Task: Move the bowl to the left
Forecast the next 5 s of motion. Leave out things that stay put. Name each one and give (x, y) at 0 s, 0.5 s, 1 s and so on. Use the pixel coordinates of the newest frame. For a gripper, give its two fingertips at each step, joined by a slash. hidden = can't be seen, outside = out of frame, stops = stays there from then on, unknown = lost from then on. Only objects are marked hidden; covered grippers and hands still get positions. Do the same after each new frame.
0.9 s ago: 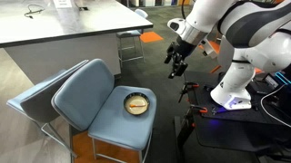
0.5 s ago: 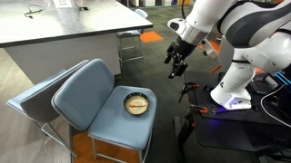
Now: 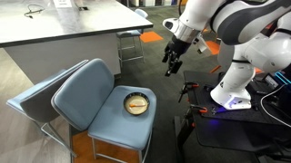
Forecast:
black-rimmed cream bowl: (136, 104) (136, 104) (136, 104) (136, 104) (136, 104) (136, 104) (136, 104) (135, 104) (133, 109) (131, 116) (129, 121)
orange and white marker: (137, 106) (137, 106) (137, 106) (137, 106) (137, 106) (137, 106) (137, 106) (136, 106) (134, 111) (132, 118) (130, 123)
gripper: (163, 63)/(166, 75) (152, 69)/(152, 79) (147, 85)/(145, 92) (147, 91)/(143, 97) (146, 91)/(143, 97) (150, 93)/(145, 98) (147, 97)/(141, 101) (143, 100)/(139, 101) (141, 101)/(140, 102) (139, 105)/(138, 106) (138, 116)/(137, 116)

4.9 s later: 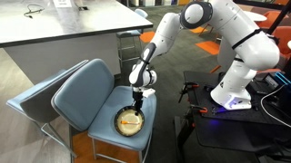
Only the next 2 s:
gripper: (138, 114)/(137, 114) (139, 116)/(137, 118) (139, 111)/(135, 117) (143, 106)/(138, 114) (150, 105)/(147, 116)

